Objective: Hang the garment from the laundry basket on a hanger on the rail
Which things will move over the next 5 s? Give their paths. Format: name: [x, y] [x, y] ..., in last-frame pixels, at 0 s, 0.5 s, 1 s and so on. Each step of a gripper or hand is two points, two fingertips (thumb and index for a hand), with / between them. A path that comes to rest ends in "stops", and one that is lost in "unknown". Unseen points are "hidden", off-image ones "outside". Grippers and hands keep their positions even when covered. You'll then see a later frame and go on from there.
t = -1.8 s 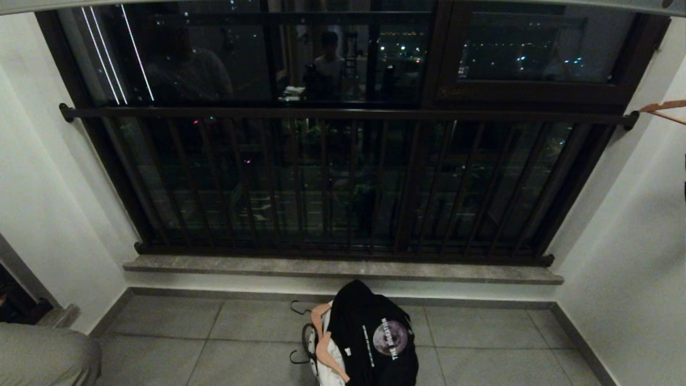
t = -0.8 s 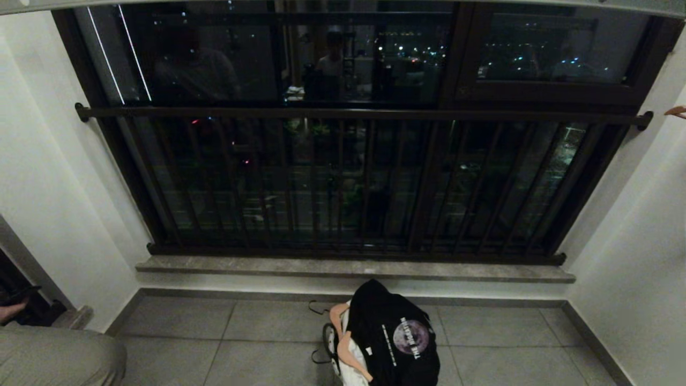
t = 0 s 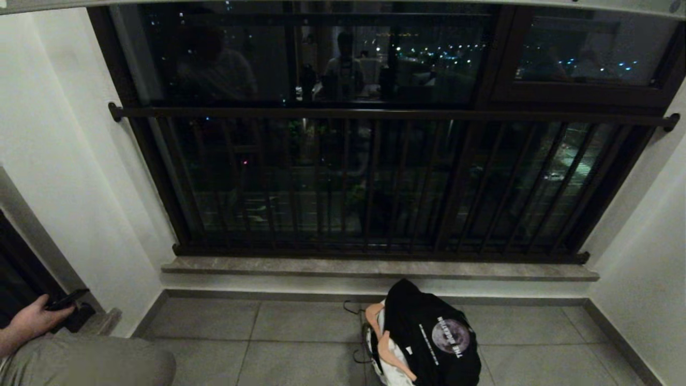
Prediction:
black T-shirt on wooden hanger: [430, 338] [432, 337] [433, 334] [435, 330] [439, 325] [444, 317] [450, 308] [454, 300] [458, 306] [470, 320] [478, 323]
white garment on wooden hanger: [400, 351] [402, 351] [403, 348] [405, 343] [408, 337] [412, 328] [416, 317] [420, 308] [423, 314] [432, 331] [438, 335]
human hand: [47, 296]/[74, 309] [52, 298]/[77, 311] [49, 293]/[74, 307] [42, 284]/[68, 298] [30, 269]/[56, 284] [10, 247]/[40, 262] outside outside outside outside outside

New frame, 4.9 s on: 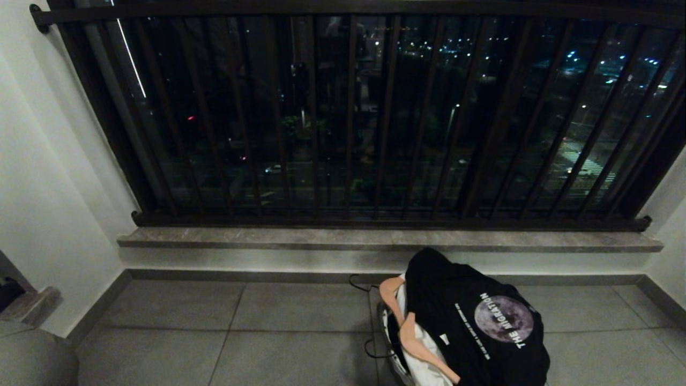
black T-shirt on wooden hanger: [477, 326] [482, 316] [487, 307] [496, 298] [505, 289] [514, 282] [523, 276] [527, 273] stops
white garment on wooden hanger: [436, 338] [441, 329] [446, 320] [453, 310] [460, 301] [466, 295] [472, 289] [475, 286] [475, 286] [474, 284] [473, 279]
left gripper: outside outside outside outside [124, 381]/[17, 375] [123, 373]/[15, 367] [121, 364]/[13, 358] stops
right gripper: outside outside outside outside outside outside outside [566, 374]/[564, 338] [471, 351]/[490, 294] [446, 340]/[473, 292] [443, 324]/[463, 291]

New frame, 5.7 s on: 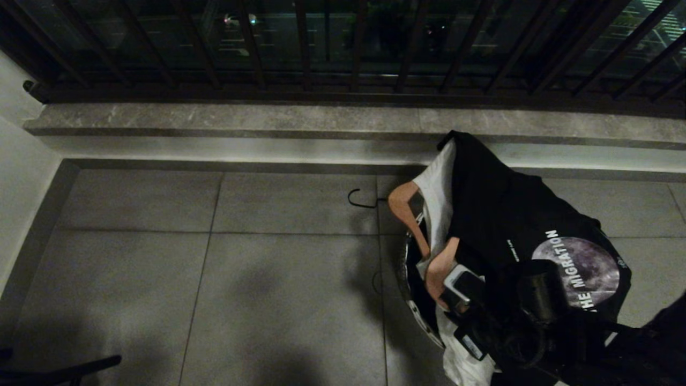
black T-shirt on wooden hanger: [530, 264] [549, 270] [560, 263] [593, 241] [604, 232] [604, 236] [602, 243] [601, 251] [602, 255] [605, 259] [607, 262]
white garment on wooden hanger: [472, 270] [469, 268] [467, 268] [458, 273] [452, 278] [445, 285] [439, 293] [432, 302] [429, 312] [428, 323] [426, 334]
right gripper: [438, 300]/[449, 289] [509, 276]/[516, 266] [574, 256]/[580, 246] outside outside outside outside outside outside outside outside

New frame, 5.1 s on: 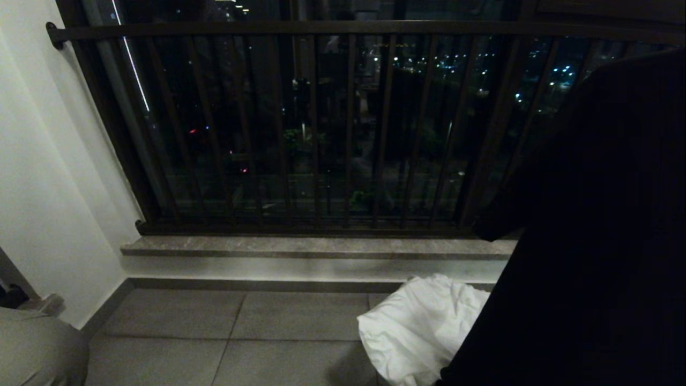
black T-shirt on wooden hanger: [608, 263] [597, 262] [580, 259] [569, 257] [573, 256] [578, 255] [573, 258] [573, 259] [573, 258] [578, 260] [584, 264]
white garment on wooden hanger: [426, 336] [426, 337] [425, 341] [423, 356] [421, 365] [418, 373] [418, 379] [409, 378] [389, 376] [365, 374] [337, 373]

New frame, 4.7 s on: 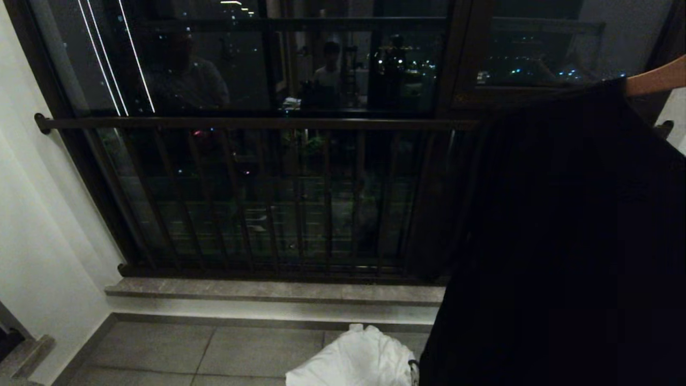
black T-shirt on wooden hanger: [581, 263] [587, 266] [579, 256] [570, 246] [561, 236] [559, 234] [557, 232] [554, 235] [563, 247] stops
white garment on wooden hanger: [352, 373] [324, 373] stops
right gripper: outside outside outside outside [595, 80]/[602, 76] [585, 79]/[592, 75] [575, 78]/[582, 74] [566, 86]/[573, 82] [560, 92]/[567, 88] outside outside

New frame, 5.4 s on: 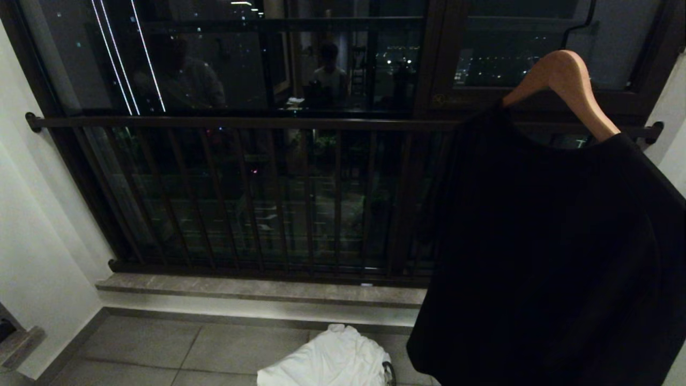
black T-shirt on wooden hanger: [555, 247] [551, 247] [579, 250] [608, 254] [634, 257] [646, 257] [651, 259] [654, 262] stops
white garment on wooden hanger: [325, 372] [325, 374] [349, 374] [375, 374] [403, 374] [429, 373] stops
human hand: outside outside outside outside [3, 339]/[20, 347] [29, 336]/[52, 349] [36, 336]/[60, 350] [36, 336]/[60, 350] [39, 335]/[63, 349] [43, 334]/[68, 348] [47, 333]/[72, 348]

